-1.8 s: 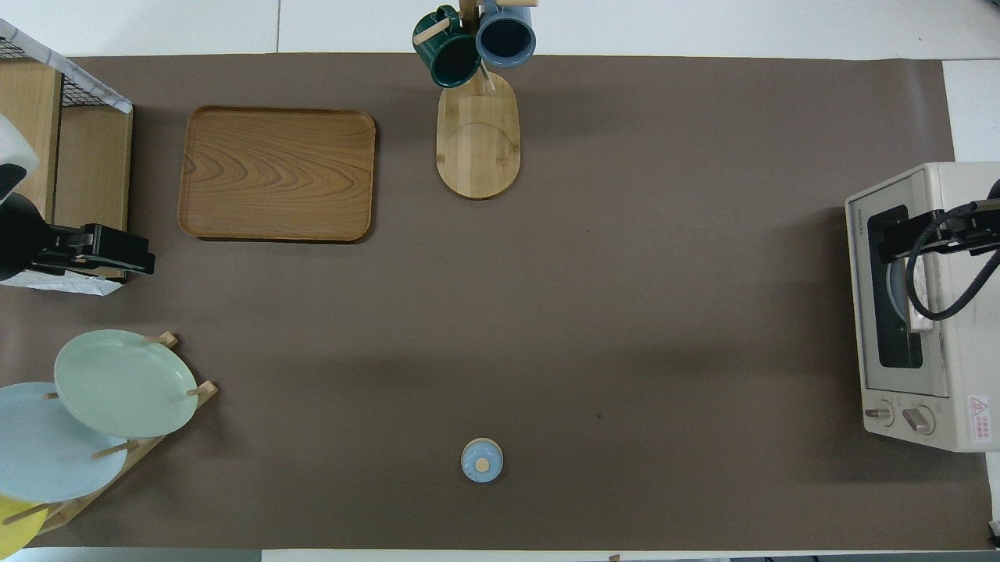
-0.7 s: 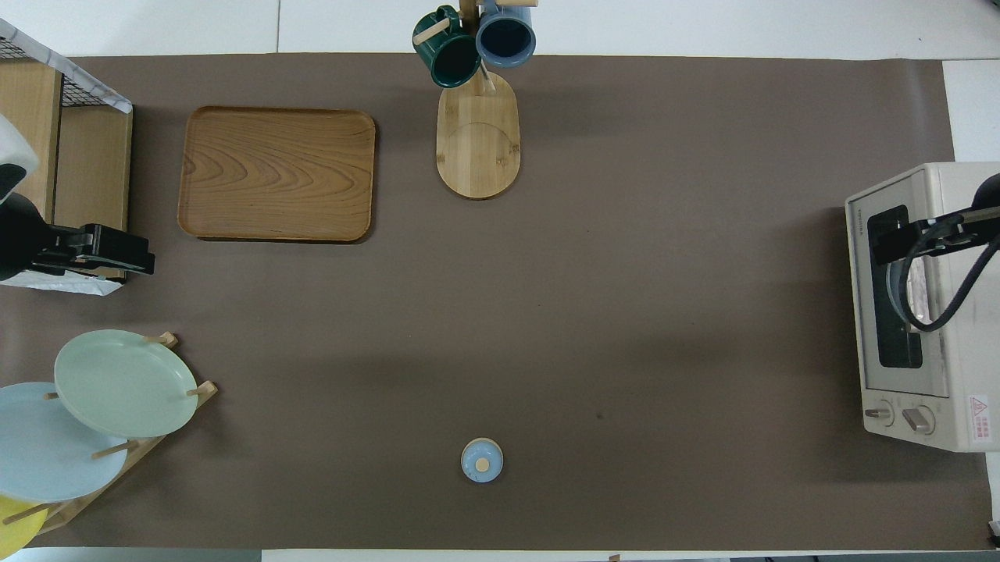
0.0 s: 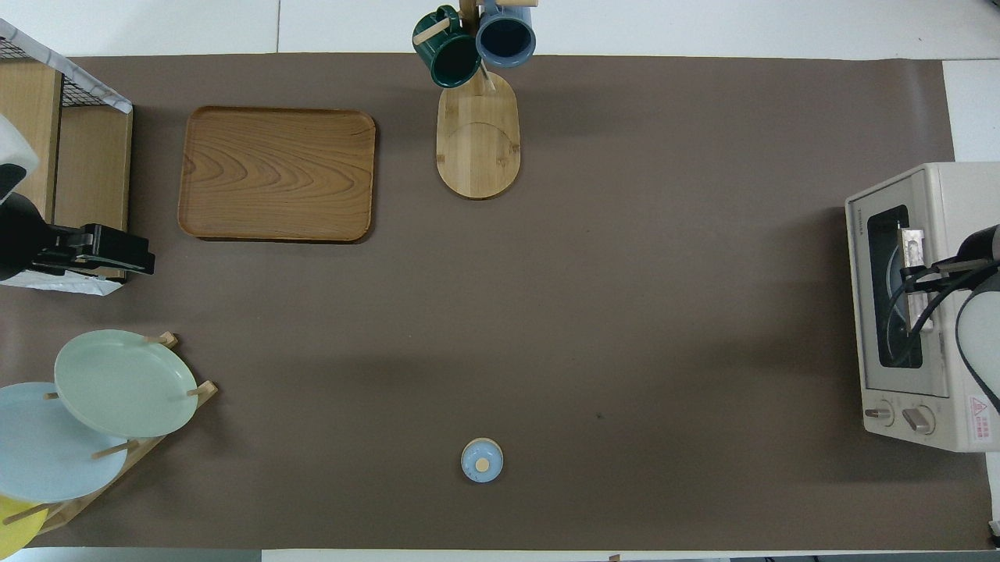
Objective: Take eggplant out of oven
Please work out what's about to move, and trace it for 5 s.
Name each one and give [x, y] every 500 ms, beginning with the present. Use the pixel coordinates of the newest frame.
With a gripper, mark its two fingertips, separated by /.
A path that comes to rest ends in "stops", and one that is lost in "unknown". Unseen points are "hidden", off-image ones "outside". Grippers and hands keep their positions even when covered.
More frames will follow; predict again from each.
toaster oven door: [898, 284] [898, 284] [898, 284] [888, 284] [853, 288] [819, 292] stops
light blue plate: [934, 279] [934, 279] [934, 279] [934, 279] hidden hidden [934, 279] hidden hidden [878, 276] [874, 272]
robot's right gripper: [913, 285]/[912, 285] [922, 285]/[921, 285] [919, 289]/[918, 290] [907, 288]/[907, 288] [808, 274]/[807, 274] [759, 272]/[758, 272] [737, 279]/[737, 279] [742, 269]/[724, 271] [801, 281]/[776, 285] [832, 282]/[807, 288] [823, 288]/[807, 292]

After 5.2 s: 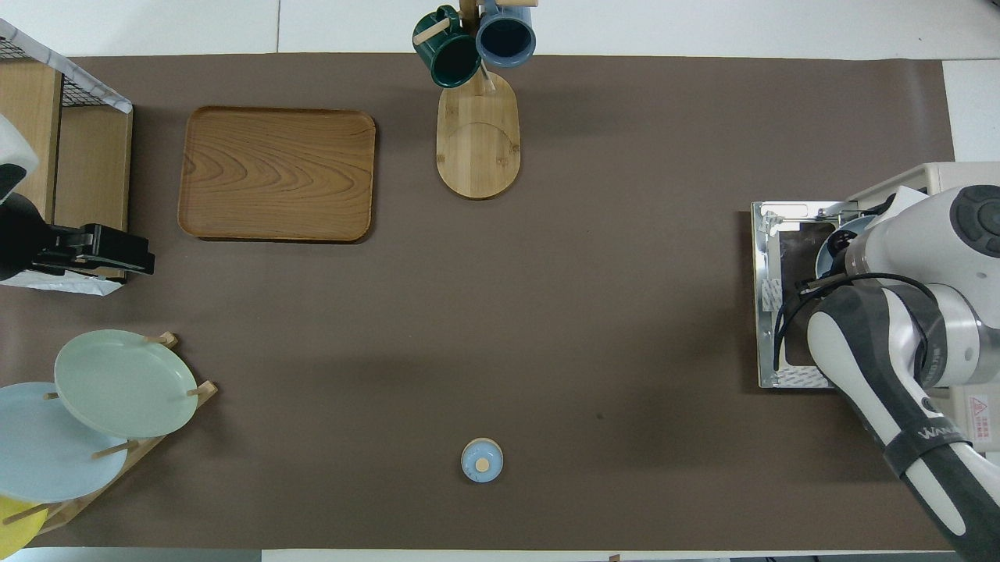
light blue plate: [872, 270] [808, 228] [639, 253] [547, 284] [509, 297] [491, 301] stops
dark purple eggplant: [869, 250] hidden [666, 245] [602, 277] [561, 296] [538, 305] stops
robot's left gripper: [143, 262]/[59, 264] [143, 262]/[59, 264] [143, 262]/[59, 264] [143, 262]/[59, 264] [139, 261]/[54, 264] [129, 260]/[45, 265] [129, 257]/[45, 267] [139, 237]/[57, 266] [263, 221]/[204, 278] [418, 224]/[389, 289] [497, 246]/[483, 305]
robot's right gripper: [819, 289]/[815, 290] [763, 260]/[761, 261] [583, 267]/[581, 267] [473, 302]/[471, 303] [448, 322]/[447, 322] [445, 302]/[430, 306] [458, 291]/[420, 303] [543, 265]/[530, 272] [678, 261]/[678, 261] [731, 277]/[730, 277] [742, 281]/[741, 281]

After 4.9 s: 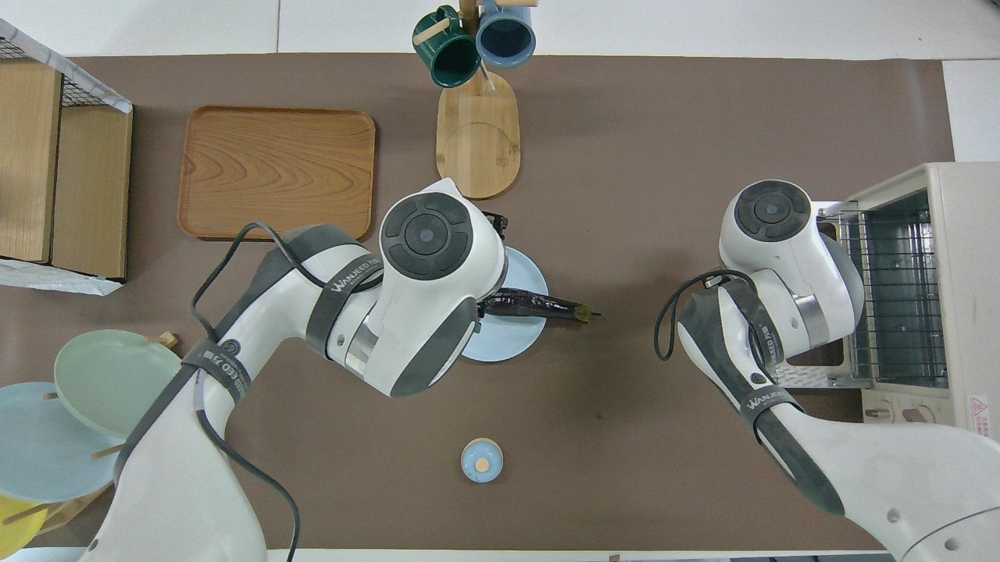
toaster oven door: [811, 293] [814, 292] [833, 289] [863, 286] [898, 284] stops
dark purple eggplant: [536, 306] [536, 306] [536, 306] [536, 306] [536, 306] [536, 306] [536, 305] [536, 303] [528, 293] [460, 264] [330, 232]
robot's left gripper: [494, 242]/[479, 303] [512, 258]/[510, 314] [512, 263]/[511, 318] [511, 265]/[509, 320] [511, 264]/[509, 319] [510, 258]/[509, 313] [508, 256]/[507, 312] [509, 262]/[507, 316] [507, 273]/[506, 300] [441, 231]/[434, 261] [315, 187]/[291, 207]
robot's right gripper: [741, 281]/[741, 281] [759, 277]/[758, 277] [806, 271]/[806, 271] [859, 267]/[858, 267] [915, 273]/[895, 283] [979, 245]/[905, 280] [959, 255]/[884, 279] [946, 259]/[868, 274] [953, 262]/[876, 273] [965, 264]/[888, 272] [981, 274]/[903, 279]

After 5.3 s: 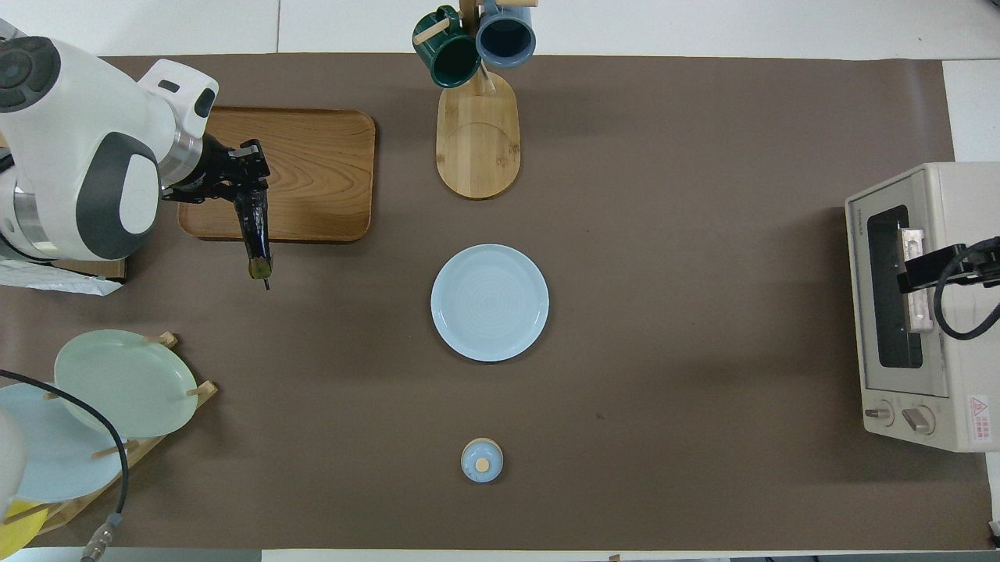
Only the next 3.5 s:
dark purple eggplant: [253, 222] [275, 204] [270, 195] [283, 194] [329, 201] [347, 209] stops
robot's left gripper: [260, 180]/[232, 192] [285, 167]/[259, 172] [280, 160]/[254, 164] [288, 157]/[240, 163] [258, 138]/[197, 147] [176, 173]/[96, 185] [132, 253]/[40, 266] [154, 252]/[67, 265]

